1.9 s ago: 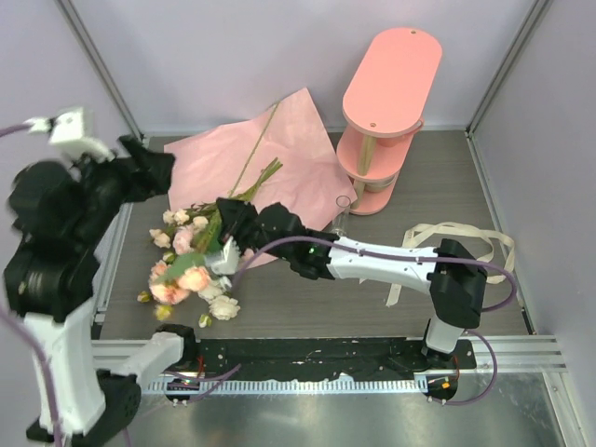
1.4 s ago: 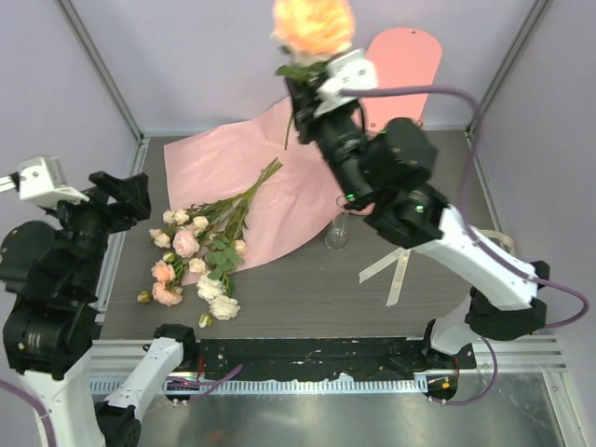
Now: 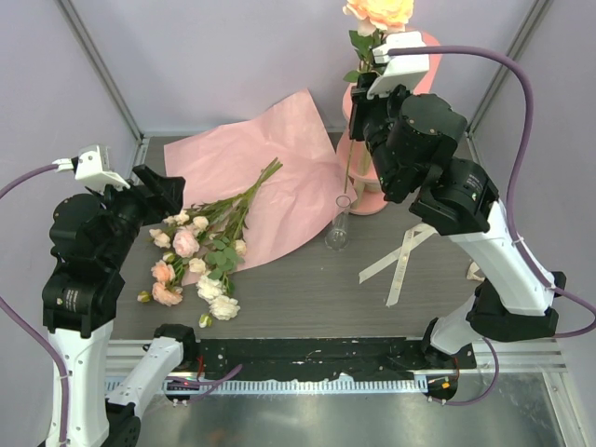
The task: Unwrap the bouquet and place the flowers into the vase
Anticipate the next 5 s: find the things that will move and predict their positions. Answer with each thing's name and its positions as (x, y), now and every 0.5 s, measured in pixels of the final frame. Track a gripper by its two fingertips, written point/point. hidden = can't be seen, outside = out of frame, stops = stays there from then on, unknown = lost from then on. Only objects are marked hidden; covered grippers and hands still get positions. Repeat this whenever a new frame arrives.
peach rose stem: (368, 75) (351, 88) (358, 100) (357, 116) (358, 125) (355, 122) (352, 119) (346, 117) (336, 117) (329, 119) (330, 119)
robot's left gripper: (154, 183)/(183, 175) (154, 183)/(183, 175) (162, 183)/(198, 175) (165, 183)/(201, 177) (166, 184)/(202, 177) (166, 185)/(202, 178) (167, 186)/(202, 179) (168, 187)/(203, 180) (175, 191)/(209, 185) (212, 200)/(230, 198) (232, 228)/(244, 229)
robot's right gripper: (355, 89)/(360, 88) (345, 112)/(350, 111) (351, 134)/(355, 133) (348, 153)/(352, 152) (347, 155)/(351, 154) (346, 152)/(350, 152) (342, 149)/(346, 148) (335, 152)/(354, 150) (338, 157)/(371, 152) (347, 177)/(378, 160) (299, 241)/(314, 212)

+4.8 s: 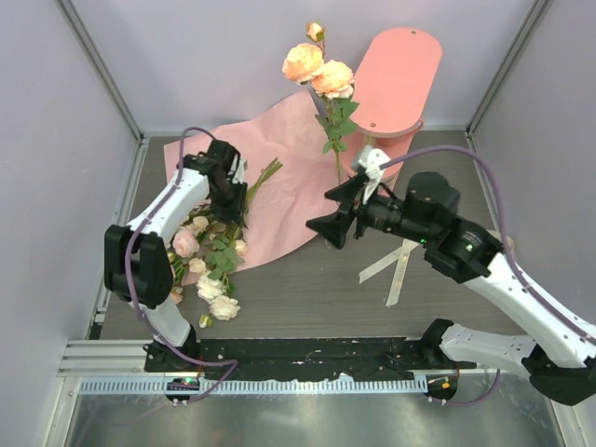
large white rose stem: (229, 255) (229, 255) (229, 255) (229, 255) (230, 255) (234, 253) (238, 245) (241, 242) (242, 244) (241, 245) (231, 251)
robot's left gripper: (232, 224)/(241, 225) (236, 221)/(246, 222) (243, 220)/(250, 221) (240, 219)/(246, 220) (242, 219)/(246, 219) (244, 220)/(245, 220) (242, 199)/(243, 199) (253, 204)/(253, 204) (255, 209)/(255, 209) (255, 210)/(255, 210) (222, 197)/(243, 196)
robot's right gripper: (308, 222)/(325, 195) (300, 246)/(315, 217) (299, 246)/(315, 218) (299, 249)/(315, 221) (298, 251)/(313, 223) (293, 252)/(309, 225) (289, 255)/(302, 225) (272, 257)/(263, 233) (262, 241)/(246, 233) (247, 231)/(238, 227) (237, 228)/(236, 228)

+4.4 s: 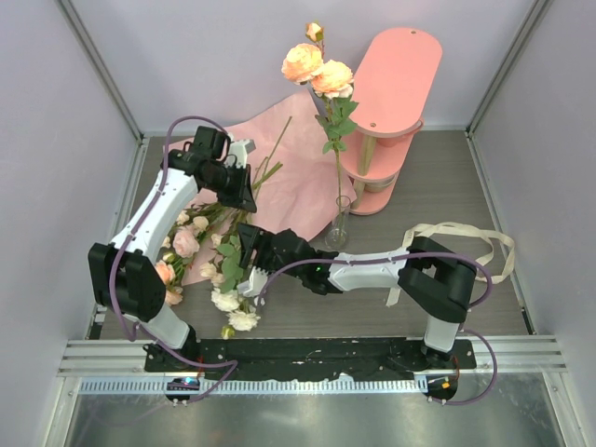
large white rose stem: (242, 244) (232, 250) (223, 256) (315, 132) (374, 84) (369, 79) (370, 76) (346, 96) (362, 117) (358, 132) (355, 143)
robot's left gripper: (255, 209)/(255, 209) (233, 202)/(251, 201) (148, 182)/(178, 171) (154, 189)/(180, 176) (164, 186)/(188, 174) (168, 186)/(192, 173) stops
robot's right gripper: (249, 231)/(237, 225) (238, 229)/(238, 229) (235, 217)/(235, 216) (294, 143)/(295, 142) (353, 120)/(354, 119) (359, 104)/(361, 103) (365, 89)/(367, 88) (347, 114)/(349, 113) (355, 146)/(357, 146) (351, 158)/(353, 158) (350, 164)/(353, 163)

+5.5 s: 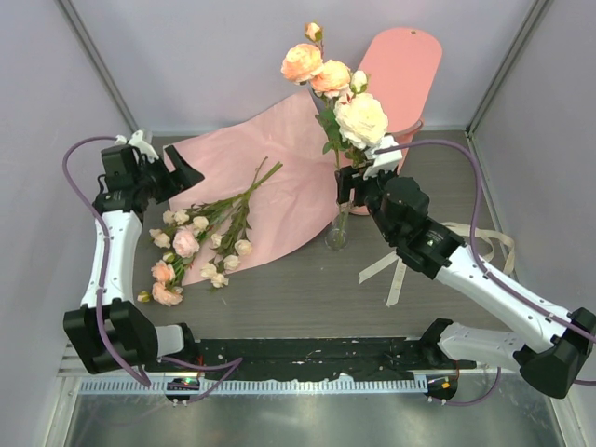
large white rose stem: (354, 147) (361, 166) (379, 167) (395, 157) (400, 146) stops
cream spray rose stem: (234, 234) (234, 234) (234, 234) (234, 234) (234, 234) (238, 234) (242, 236) (233, 241) (235, 254) (233, 254) (229, 253)
robot's left gripper: (182, 187)/(203, 176) (212, 198)/(229, 191) (226, 213)/(243, 208) (243, 185)/(253, 183) (247, 186)/(255, 184) (251, 186)/(254, 186) (252, 181)/(253, 181) (251, 181)/(252, 181) (258, 193)/(259, 193) stops
robot's right gripper: (338, 172)/(367, 164) (357, 182)/(393, 170) (355, 219)/(384, 200) (334, 261)/(353, 237) (325, 265)/(342, 240) (319, 267)/(335, 243) (294, 286)/(308, 254) (278, 265)/(273, 233) (271, 237)/(254, 223) (251, 225)/(239, 218) (240, 220)/(239, 220)

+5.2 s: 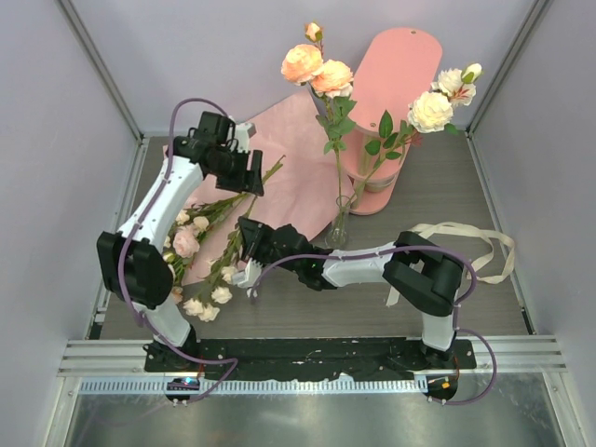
peach rose stem: (330, 119) (330, 119) (330, 119) (330, 119) (330, 119) (330, 119) (330, 119) (331, 118) (331, 116) (330, 117) (315, 125)
cream spray rose stem: (228, 252) (203, 244) (282, 116) (379, 94) (344, 93) (342, 96) (351, 113) (360, 120) (349, 129) (345, 152) (345, 163)
robot's left gripper: (241, 190)/(262, 192) (185, 171)/(211, 166) (171, 168)/(197, 160) (176, 168)/(201, 160) (177, 166)/(202, 159) (181, 166)/(205, 159) (183, 166)/(206, 159) stops
robot's right gripper: (239, 221)/(238, 221) (240, 219)/(240, 217) (272, 171)/(274, 169) (350, 141)/(353, 140) (347, 141)/(350, 140) (349, 137)/(352, 136) (347, 149)/(350, 148) (348, 153)/(351, 152) (346, 160)/(349, 159) (343, 187)/(346, 186) (342, 196)/(347, 195)

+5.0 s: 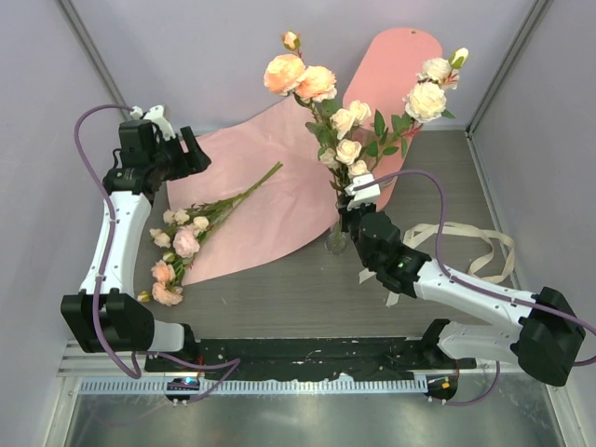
peach rose stem: (315, 126) (310, 136) (314, 144) stops
large white rose stem: (397, 138) (385, 127) (357, 112) (348, 111) (353, 111) stops
cream spray rose stem: (345, 163) (351, 166) (363, 165) stops
peach rose stem: (199, 242) (199, 242) (199, 242) (199, 242) (199, 242) (199, 242) (206, 246) (223, 249) (225, 230) (231, 238) (233, 238)
robot's left gripper: (186, 166)/(209, 159) (186, 166)/(210, 159) (188, 166)/(211, 160) (208, 170)/(226, 166) (225, 200)/(235, 199) (230, 200)/(238, 201) (236, 209)/(241, 210) (236, 200)/(236, 200) (238, 177)/(239, 177) (244, 182)/(245, 182) (245, 183)/(246, 183)
robot's right gripper: (342, 196)/(347, 195) (342, 197)/(351, 195) (345, 202)/(360, 199) (343, 211)/(374, 204) (336, 238)/(364, 224) (325, 262)/(348, 241) (317, 269)/(337, 246) (302, 277)/(323, 248) (274, 270)/(275, 238) (244, 231)/(227, 219) (233, 238)/(228, 236)

